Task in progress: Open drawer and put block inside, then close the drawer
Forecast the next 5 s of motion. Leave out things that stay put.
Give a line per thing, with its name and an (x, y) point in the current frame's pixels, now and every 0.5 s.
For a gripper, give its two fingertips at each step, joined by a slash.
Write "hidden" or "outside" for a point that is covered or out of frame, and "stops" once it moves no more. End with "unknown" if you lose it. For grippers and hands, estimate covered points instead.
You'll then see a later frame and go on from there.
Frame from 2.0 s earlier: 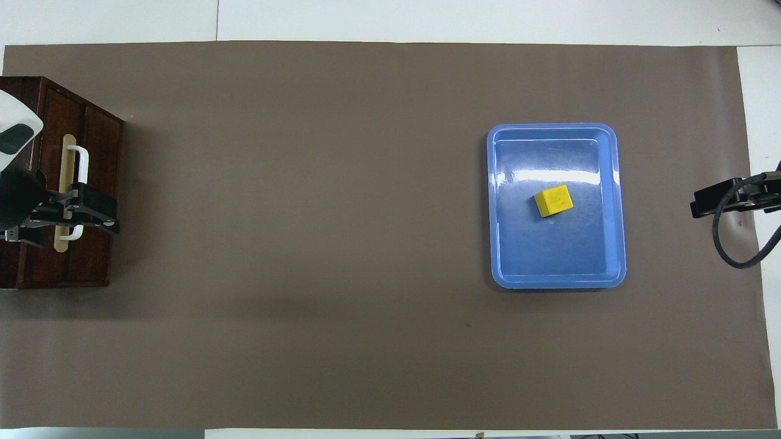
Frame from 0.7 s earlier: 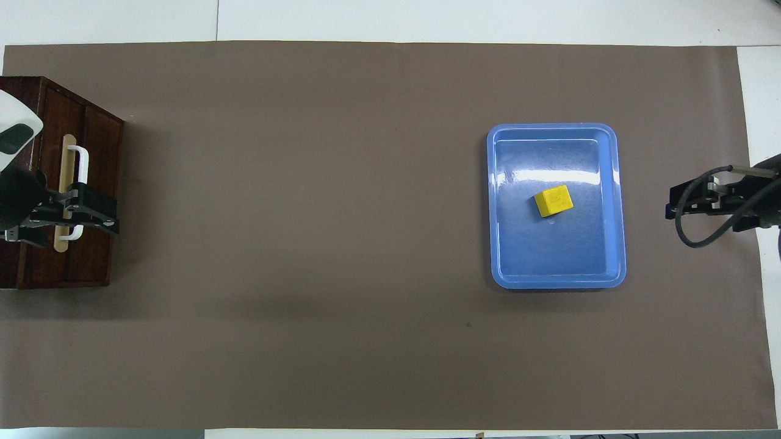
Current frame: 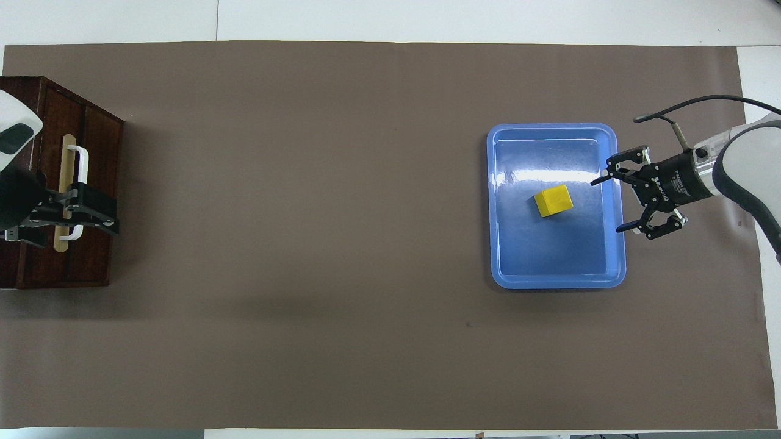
yellow block: (554, 201) (554, 201) (554, 201) (554, 201) (554, 202) (552, 196) (539, 166) (474, 157) (426, 152) stops
wooden drawer with white handle: (20, 191) (20, 191) (20, 191) (20, 191) (20, 191) (20, 191) (20, 191) (20, 191) (23, 191) (74, 193) (107, 194)
robot's left gripper: (110, 226)/(42, 239) (110, 226)/(42, 239) (110, 226)/(42, 239) (110, 226)/(42, 239) (110, 226)/(42, 239) (111, 212)/(44, 225) (125, 180)/(62, 180) (132, 180)/(75, 173) (138, 181)/(83, 174) (235, 184)/(185, 183) (237, 176)/(185, 184)
robot's right gripper: (617, 227)/(594, 184) (590, 217)/(571, 176) (580, 216)/(562, 176) (573, 220)/(555, 180) (570, 221)/(552, 182) (562, 214)/(552, 191) (555, 180)/(544, 155) (467, 168)/(458, 138) (434, 167)/(427, 136) stops

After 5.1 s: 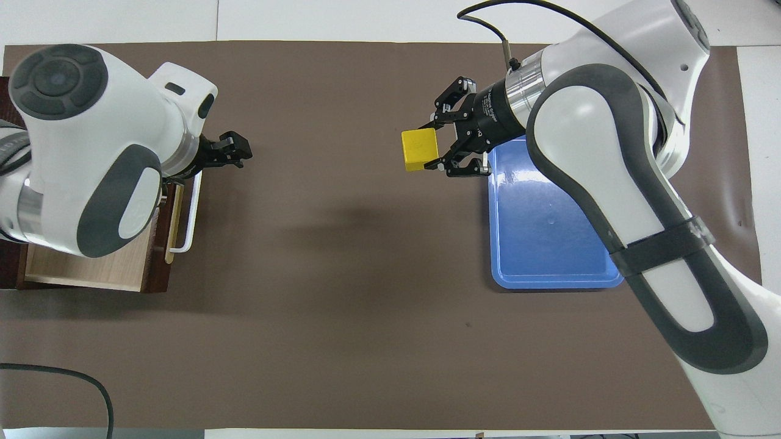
yellow block: (420, 149) (404, 148) (374, 153) (370, 154) (371, 154) (368, 156) (327, 157) (184, 132) (119, 162) (104, 183) (113, 191)
robot's left gripper: (236, 163)/(182, 178) (266, 142)/(245, 194) (321, 147)/(329, 202) (343, 124)/(357, 178) (362, 140)/(369, 173) (362, 141)/(369, 173) (338, 145)/(343, 177) (178, 115)/(179, 151) (117, 152)/(115, 184) (95, 170)/(94, 199) (105, 154)/(96, 207)
robot's right gripper: (428, 164)/(422, 133) (410, 163)/(405, 132) (383, 168)/(379, 136) (379, 170)/(375, 138) (379, 171)/(375, 138) (379, 171)/(375, 139) (388, 177)/(384, 122) (414, 165)/(410, 108) (532, 171)/(506, 118) (652, 179)/(597, 153) (741, 177)/(672, 176)

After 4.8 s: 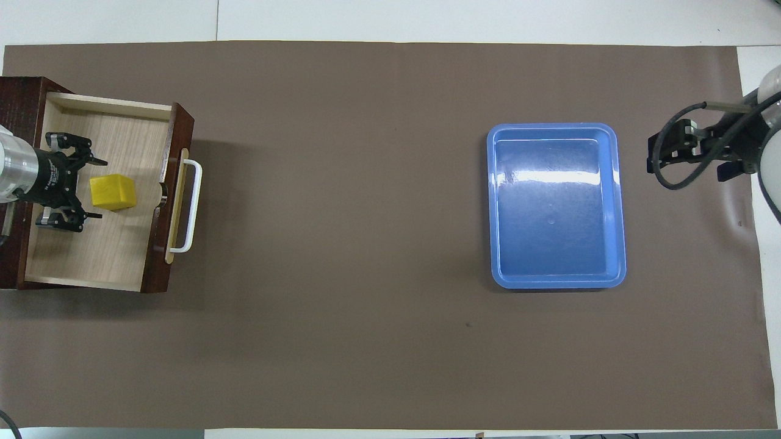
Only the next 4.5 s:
wooden drawer with white handle: (107, 194) (107, 194) (84, 191) (39, 190) (20, 191) stops
robot's left gripper: (99, 165)/(96, 210) (169, 163)/(160, 215) (163, 169)/(158, 218) (68, 157)/(61, 207) (55, 159)/(44, 209) (52, 147)/(23, 198) (89, 196)/(27, 225) (110, 219)/(46, 232) stops
robot's right gripper: (715, 174)/(649, 165) (748, 203)/(677, 204) (754, 198)/(685, 198) (748, 205)/(682, 203) stops

